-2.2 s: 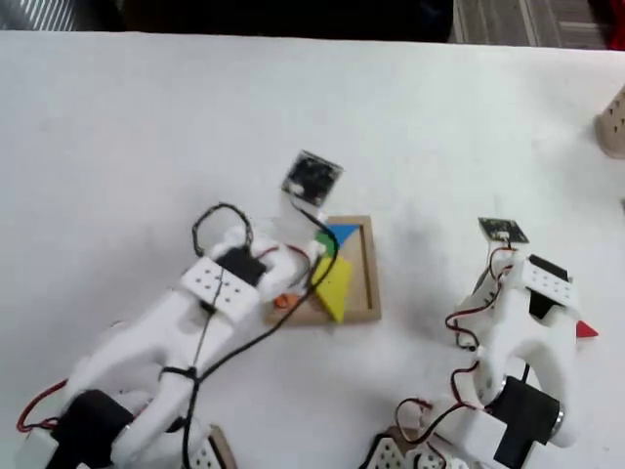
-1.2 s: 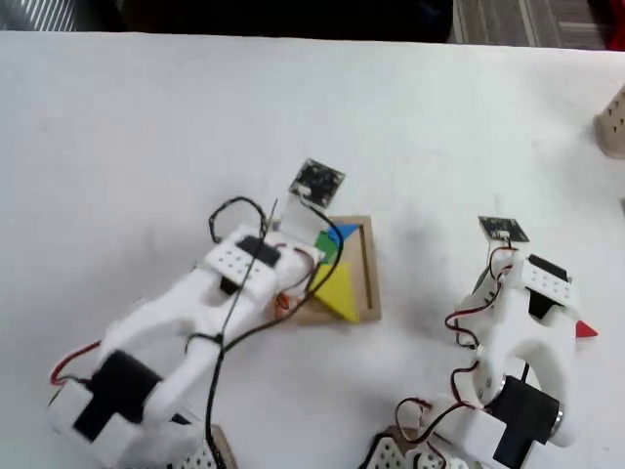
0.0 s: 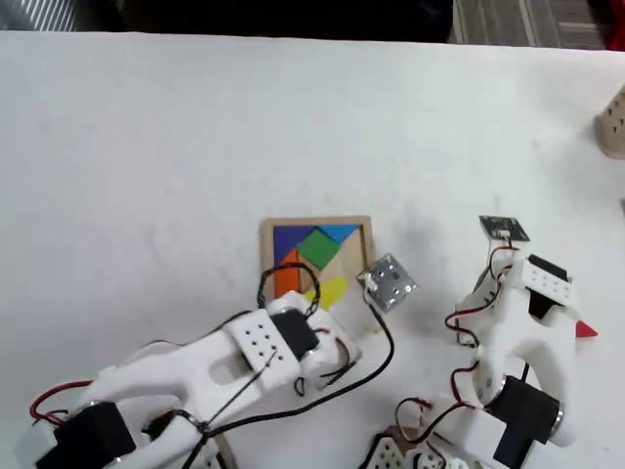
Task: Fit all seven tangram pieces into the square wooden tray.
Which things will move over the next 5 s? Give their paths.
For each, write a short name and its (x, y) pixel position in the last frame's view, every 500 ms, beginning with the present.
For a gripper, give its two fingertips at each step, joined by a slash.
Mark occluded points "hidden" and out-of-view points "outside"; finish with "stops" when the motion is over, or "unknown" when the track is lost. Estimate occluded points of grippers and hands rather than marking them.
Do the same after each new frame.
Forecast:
yellow triangle: (344, 303) (344, 301) (344, 299) (342, 298) (334, 296) (323, 297) stops
left gripper: (323, 319)/(330, 325) (335, 309)/(342, 315) (348, 299)/(354, 305) (359, 290)/(366, 296) (362, 285)/(368, 291) (347, 278)/(354, 284) (338, 272)/(346, 277) (283, 262)/(291, 266) (261, 258)/(270, 262) stops
right gripper: (461, 332)/(470, 337) (461, 332)/(470, 337) (461, 332)/(470, 337) (461, 332)/(470, 337) (461, 332)/(470, 337) (461, 332)/(470, 337) (464, 331)/(473, 336) (480, 325)/(492, 328) (503, 324)/(515, 319) (531, 327)/(542, 309) (559, 329)/(568, 298)

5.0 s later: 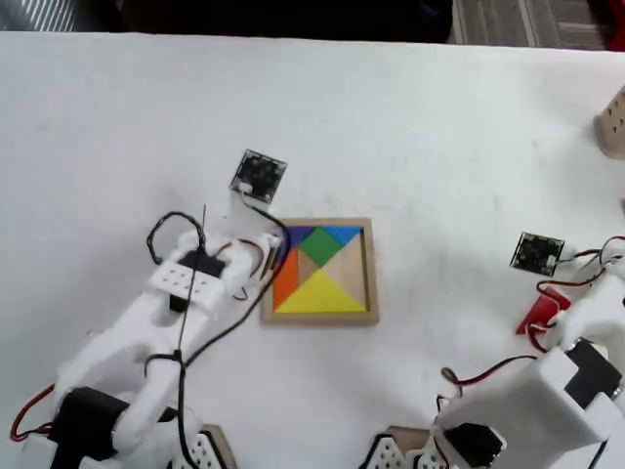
red triangle: (553, 316) (553, 316) (545, 319) (517, 331) (515, 333) (513, 336) (510, 338) (500, 346) (477, 337) (450, 324) (384, 270)
left gripper: (262, 258)/(270, 262) (262, 258)/(270, 262) (262, 258)/(270, 262) (262, 258)/(270, 262) (262, 258)/(270, 262) (262, 258)/(270, 262) (262, 258)/(270, 262) (262, 258)/(270, 262) (260, 256)/(268, 260) (257, 254)/(266, 257) (245, 248)/(254, 251)
right gripper: (559, 329)/(568, 298) (563, 330)/(574, 298) (556, 331)/(566, 301) (534, 336)/(539, 304) (530, 340)/(533, 308) (526, 344)/(527, 312) (520, 345)/(519, 327) (505, 353)/(505, 340) (475, 337)/(481, 329) (441, 313)/(454, 313) (375, 265)/(388, 264)

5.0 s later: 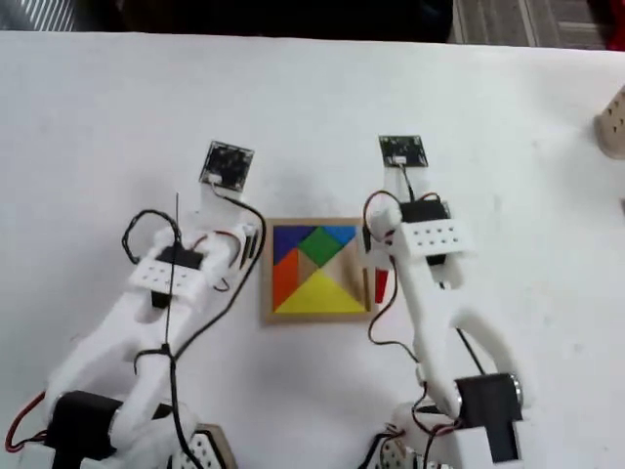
red triangle: (384, 270) (372, 272) (382, 265) (388, 261) (388, 261) (387, 261) (380, 259) (378, 255) stops
left gripper: (245, 248)/(254, 251) (245, 248)/(254, 251) (252, 250)/(260, 253) (298, 261)/(306, 265) (369, 278)/(377, 285) (386, 278)/(394, 284) (362, 269)/(370, 274) (346, 266)/(354, 272) (338, 264)/(346, 269) (332, 260)/(341, 265) (264, 234)/(272, 236)
right gripper: (375, 265)/(388, 264) (357, 265)/(374, 261) (387, 247)/(409, 246) (427, 253)/(447, 254) (467, 277)/(480, 280) (483, 286)/(493, 290) (480, 289)/(490, 293) (477, 291)/(487, 295) (465, 287)/(475, 291) (448, 281)/(458, 284) (399, 252)/(409, 253)

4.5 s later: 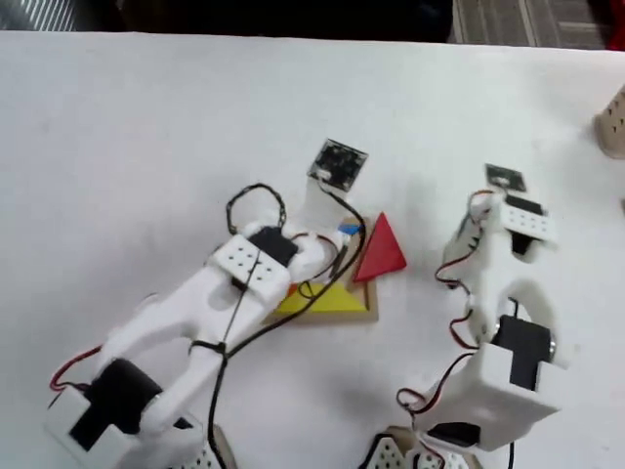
red triangle: (380, 254) (377, 252) (367, 245) (325, 268) (312, 279) (311, 280) (311, 280) (311, 280) (311, 282) (309, 284) (307, 286)
square wooden tray with tangram pieces: (320, 271) (320, 271) (316, 273) (308, 277) stops
left gripper: (332, 260)/(341, 265) (264, 234)/(272, 236) (252, 232)/(261, 234) (254, 233)/(263, 235) (255, 234)/(264, 235) (262, 261)/(271, 264) (272, 294)/(280, 299) (258, 301)/(266, 305) (240, 294)/(249, 297) (233, 291)/(242, 293) (227, 287)/(236, 289)
right gripper: (448, 281)/(458, 284) (399, 252)/(409, 253) (372, 244)/(381, 242) (334, 268)/(343, 264) (341, 259)/(351, 256) (340, 256)/(349, 252) (334, 256)/(342, 252) (329, 252)/(337, 248) (324, 259)/(333, 255) (315, 271)/(324, 267) (303, 279)/(312, 274)

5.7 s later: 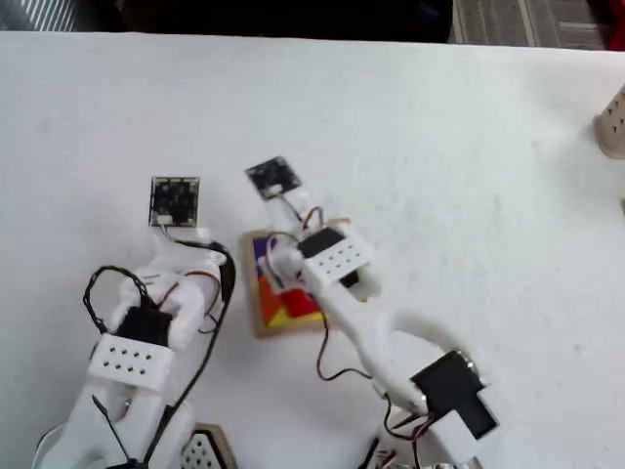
red triangle: (305, 289) (327, 283) (331, 275) (337, 266) (340, 262) (339, 262) (335, 263) hidden (337, 268) stops
left gripper: (219, 282)/(228, 283) (219, 282)/(228, 283) (219, 282)/(228, 283) (219, 282)/(228, 283) (219, 282)/(228, 283) (219, 282)/(228, 283) (219, 282)/(228, 283) (219, 282)/(228, 283) (219, 282)/(228, 283) (219, 282)/(228, 283) (202, 273)/(211, 274)
right gripper: (286, 290)/(295, 285) (309, 278)/(318, 274) (306, 298)/(315, 293) (312, 280)/(321, 276) (360, 268)/(369, 265) (358, 289)/(368, 286) (338, 303)/(348, 299) (319, 287)/(329, 283) (326, 281)/(336, 278) (344, 268)/(353, 265) (358, 281)/(368, 277)

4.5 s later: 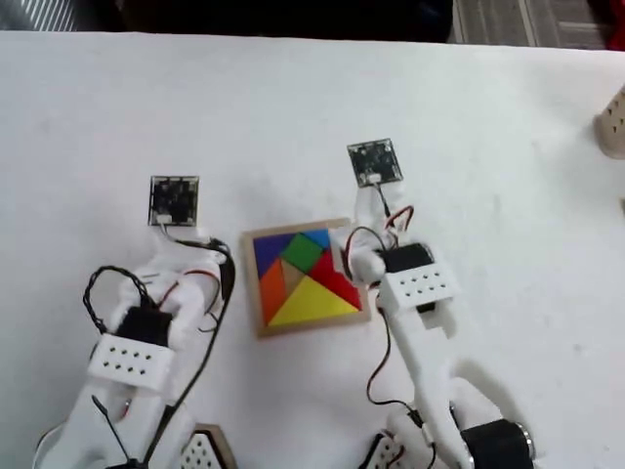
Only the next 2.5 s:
left gripper: (219, 282)/(228, 283) (202, 273)/(211, 274) (186, 263)/(195, 265) (169, 253)/(179, 256) (165, 278)/(175, 280) (174, 311)/(184, 314)
right gripper: (344, 268)/(353, 265) (358, 281)/(368, 277) (373, 295)/(383, 290) (388, 309)/(398, 302) (389, 334)/(398, 327) (390, 336)/(399, 329)

